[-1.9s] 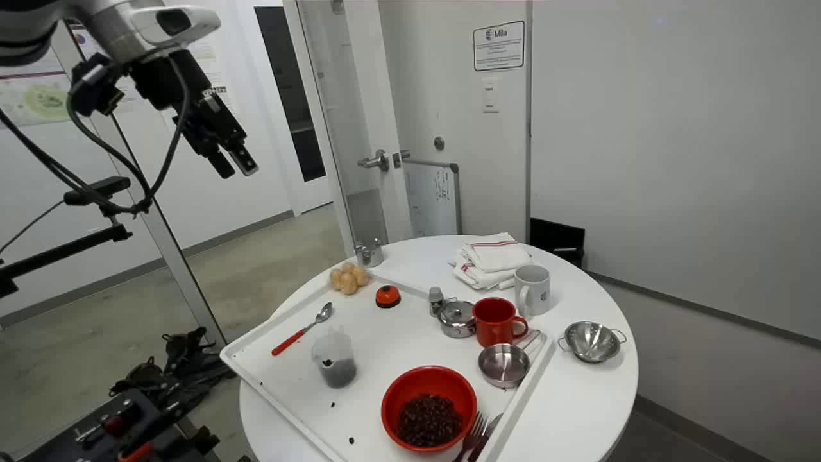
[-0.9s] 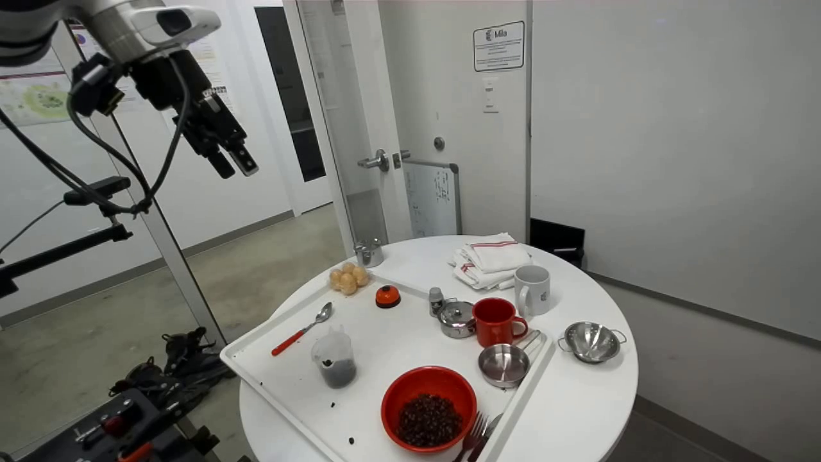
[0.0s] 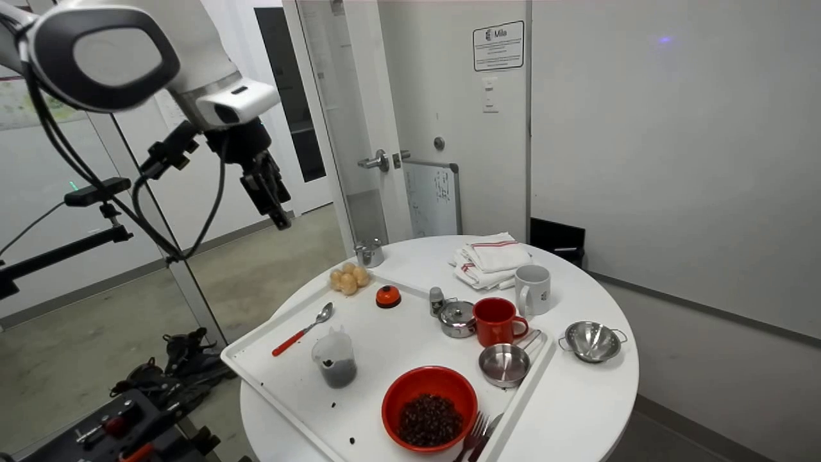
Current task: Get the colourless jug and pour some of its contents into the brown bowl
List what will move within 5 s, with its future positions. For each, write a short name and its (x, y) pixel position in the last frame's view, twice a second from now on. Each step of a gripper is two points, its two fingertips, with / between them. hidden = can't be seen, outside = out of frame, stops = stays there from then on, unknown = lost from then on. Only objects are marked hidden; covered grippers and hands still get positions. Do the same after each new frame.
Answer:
gripper: (289, 225)/(288, 201) (322, 239)/(327, 212) (324, 239)/(336, 210) (353, 262)/(374, 233) (364, 272)/(389, 245) (344, 278)/(368, 255) (356, 310)/(385, 291) (355, 317)/(385, 299) (338, 308)/(371, 293) (325, 292)/(361, 283) (329, 315)/(367, 309)

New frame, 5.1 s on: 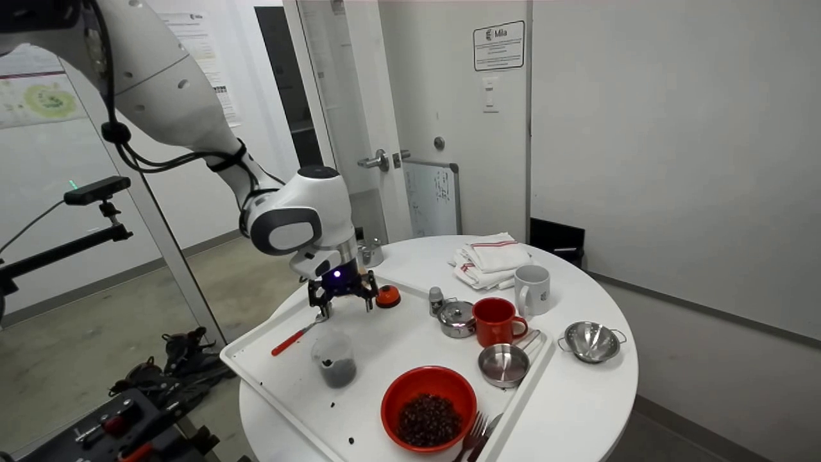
translucent plastic jug: (335, 358) (335, 358) (335, 358) (331, 360) (326, 360) (326, 359) (325, 359) (323, 361) (323, 362) (343, 344) (343, 340)
gripper: (329, 317)/(367, 310) (322, 325)/(360, 320) (316, 336)/(350, 332) (322, 347)/(335, 346) (323, 349)/(329, 348) (310, 349)/(339, 345) (299, 344)/(337, 335) (303, 343)/(322, 338) (307, 342)/(319, 339) (326, 327)/(336, 322) (328, 324)/(339, 319)

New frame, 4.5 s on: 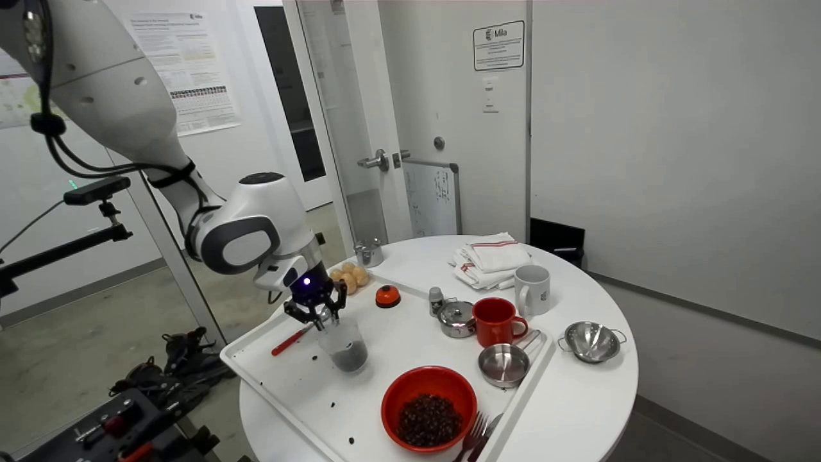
translucent plastic jug: (343, 344) (343, 340) (344, 337) (355, 334) (371, 340) (382, 341) (393, 341) (396, 343) hidden hidden hidden
gripper: (324, 329)/(335, 324) (328, 324)/(339, 319) (327, 322)/(337, 318) (340, 311)/(351, 308) (358, 313)/(370, 311) (373, 314)/(386, 312) (365, 311)/(378, 307) (357, 305)/(371, 301) (361, 303)/(376, 300) stops

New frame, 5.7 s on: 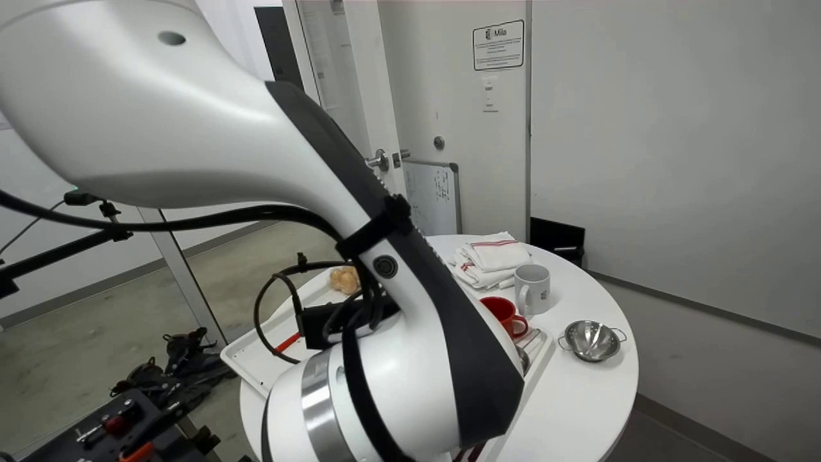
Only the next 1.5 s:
gripper: (367, 296)/(382, 294) (372, 290)/(385, 287) (362, 281)/(374, 278) (338, 296)/(348, 293)

